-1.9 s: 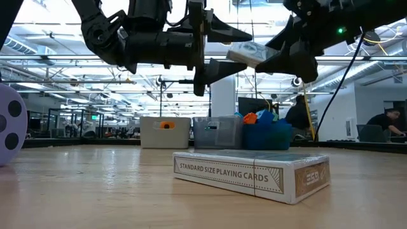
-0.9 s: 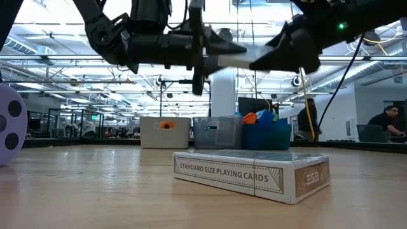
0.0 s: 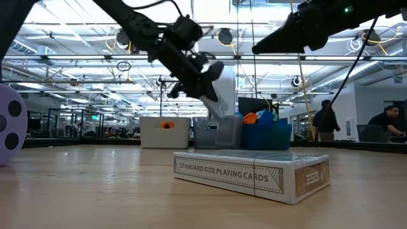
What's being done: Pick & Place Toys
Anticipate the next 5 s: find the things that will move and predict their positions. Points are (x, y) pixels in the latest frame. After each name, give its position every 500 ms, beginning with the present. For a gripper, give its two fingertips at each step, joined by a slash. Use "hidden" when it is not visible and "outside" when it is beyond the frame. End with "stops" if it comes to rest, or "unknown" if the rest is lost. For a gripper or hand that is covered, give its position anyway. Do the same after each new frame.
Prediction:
blue and white playing card box: (215, 107) (218, 134) stops
brown and white playing card box: (252, 174) (252, 174) (252, 174) (252, 174) (251, 171) (248, 163) (245, 155) (239, 153) (233, 153) stops
robot's left gripper: (214, 102)/(217, 101) (211, 111)/(221, 108) (207, 82)/(221, 74) (208, 51)/(216, 32) (180, 92)/(166, 74) (218, 134)/(209, 130) (228, 155)/(228, 155) (230, 137)/(232, 136) (227, 95)/(232, 89) (201, 94)/(204, 85) (202, 93)/(204, 84)
robot's right gripper: (255, 48)/(259, 45) (257, 52)/(260, 48) (257, 54)/(261, 50) (257, 53)/(261, 50) (256, 52)/(261, 50) (256, 50)/(259, 48) (256, 49)/(259, 48) (260, 59)/(258, 59) (247, 108)/(243, 107) (243, 153)/(238, 149) (252, 164)/(247, 158)

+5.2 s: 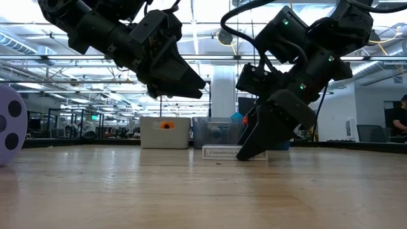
brown and white playing card box: (235, 153) (247, 133) (251, 108) (248, 96) (243, 86) (241, 77) (236, 65) (230, 58) (222, 56) (215, 66) (210, 84)
robot's left gripper: (202, 93)/(204, 83) (202, 92)/(205, 82) (203, 91)/(206, 80) (199, 100)/(209, 87) (217, 71)/(223, 47) (216, 72)/(223, 49) (219, 68)/(224, 44) (223, 56)/(226, 42) (217, 54)/(218, 49) (211, 38)/(212, 33) (208, 81)/(211, 80)
robot's right gripper: (253, 164)/(247, 159) (258, 139)/(250, 136) (258, 112)/(252, 104) (255, 103)/(253, 88) (247, 93)/(246, 79) (246, 88)/(245, 74) (243, 75)/(242, 61) (234, 67)/(237, 54) (236, 65)/(242, 53) (243, 72)/(250, 57) (242, 55)/(242, 53)

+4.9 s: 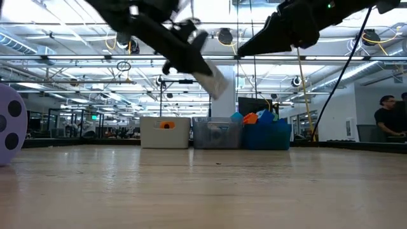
brown and white playing card box: (211, 78) (208, 116) (216, 123) (217, 130) stops
large purple die: (5, 124) (5, 124) (5, 124) (5, 124) (6, 124) (6, 124) (17, 121) (26, 116) (70, 83) (143, 58) (155, 87)
robot's left gripper: (207, 73)/(210, 71) (208, 115)/(212, 116) (203, 105)/(212, 111) (155, 62)/(158, 51) (31, 70)/outside outside (40, 95)/(11, 106) (26, 102)/(8, 109) (89, 57)/(82, 61) (136, 34)/(139, 39) (155, 81)/(158, 82)
robot's right gripper: (242, 54)/(242, 52) (248, 64)/(248, 63) stops

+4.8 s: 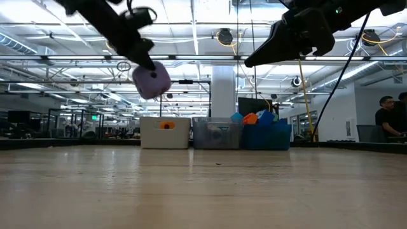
large purple die: (151, 80) (160, 98) (166, 110) (168, 115) (166, 122) (168, 127) (169, 130) stops
robot's left gripper: (151, 65)/(154, 67) (162, 96)/(165, 98) (167, 99)/(169, 101) (172, 100)/(173, 103) (169, 102)/(172, 109) (169, 72)/(173, 79) (131, 30)/(124, 20) (101, 48)/(90, 36) (96, 54)/(84, 40) (97, 54)/(86, 41) (97, 57)/(89, 43)
robot's right gripper: (249, 64)/(249, 64) (248, 64)/(248, 63) (248, 64)/(248, 63) (248, 64)/(248, 63) (248, 63)/(248, 63) (248, 63)/(248, 63) (257, 38)/(257, 38) (292, 29)/(292, 30) (307, 51)/(306, 52) (302, 66)/(302, 67) (303, 72)/(302, 73)

